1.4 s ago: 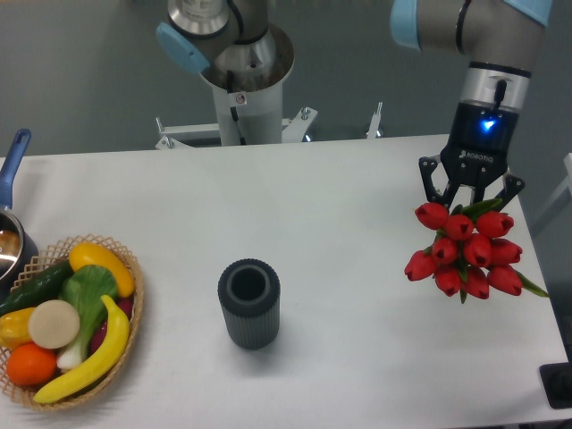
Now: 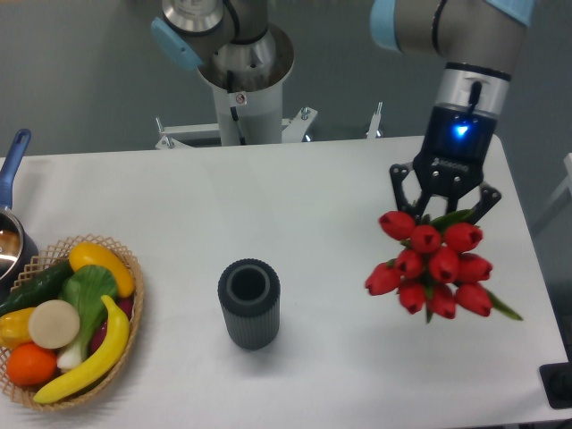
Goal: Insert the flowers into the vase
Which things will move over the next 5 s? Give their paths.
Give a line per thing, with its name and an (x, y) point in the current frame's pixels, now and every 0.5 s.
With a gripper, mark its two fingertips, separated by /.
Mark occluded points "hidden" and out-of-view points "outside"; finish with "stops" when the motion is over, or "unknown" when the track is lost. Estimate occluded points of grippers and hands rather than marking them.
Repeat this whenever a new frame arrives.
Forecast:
red tulip bouquet: (435, 262) (369, 249) (313, 221) (267, 208) (254, 214) (249, 224) (250, 236) (251, 249) (253, 260) (255, 267) (257, 272)
gripper: (438, 254)/(412, 247) (377, 259)/(351, 245) (327, 240)/(304, 222) (267, 248)/(247, 228) (257, 247)/(239, 227) (253, 256)/(236, 235) (248, 262)/(231, 242) (254, 275)/(238, 255) (257, 280)/(241, 260) (258, 286)/(243, 267) (259, 292)/(244, 273)

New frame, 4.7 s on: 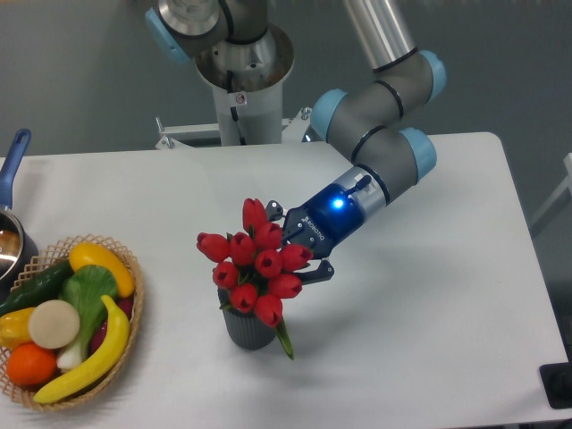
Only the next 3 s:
red tulip bouquet: (256, 270) (258, 273) (260, 273) (260, 271) (250, 270) (233, 266) (233, 267)
gripper: (259, 290)/(243, 271) (261, 290)/(245, 272) (262, 292)/(243, 270) (276, 298)/(244, 260) (289, 298)/(249, 255) (298, 284)/(257, 246) (331, 262)/(285, 230)

